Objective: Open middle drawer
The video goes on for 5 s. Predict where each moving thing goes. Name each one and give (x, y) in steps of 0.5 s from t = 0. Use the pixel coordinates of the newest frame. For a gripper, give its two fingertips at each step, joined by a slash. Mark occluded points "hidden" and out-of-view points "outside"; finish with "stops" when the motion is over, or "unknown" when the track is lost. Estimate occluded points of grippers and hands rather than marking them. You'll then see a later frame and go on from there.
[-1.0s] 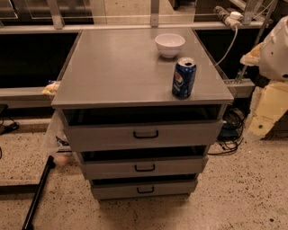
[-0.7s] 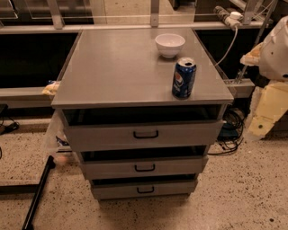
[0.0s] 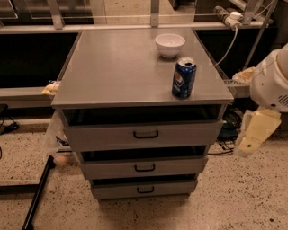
robot gripper: (233, 78)/(240, 155) (222, 91)/(229, 164) (203, 113)/(209, 176) (201, 118)/(207, 180) (192, 131)/(199, 192) (184, 140)/(192, 197) (177, 149)/(185, 201) (177, 151)/(184, 201) (179, 154)/(185, 203) (181, 155)/(187, 202) (181, 153)/(187, 199)

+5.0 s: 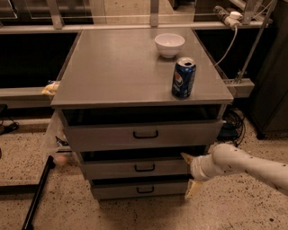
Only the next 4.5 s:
gray drawer with black handle: (144, 166) (144, 166) (144, 166) (144, 166) (144, 168) (144, 170) (144, 172) (144, 174) (144, 176) (144, 180)
robot gripper: (181, 153)/(187, 199) (179, 151)/(185, 195) (177, 150)/(182, 192) (176, 151)/(182, 193) (177, 155)/(184, 196) (179, 160)/(188, 200) (180, 164)/(191, 204) (183, 169)/(194, 210) (184, 173)/(196, 214) (190, 182)/(204, 222)

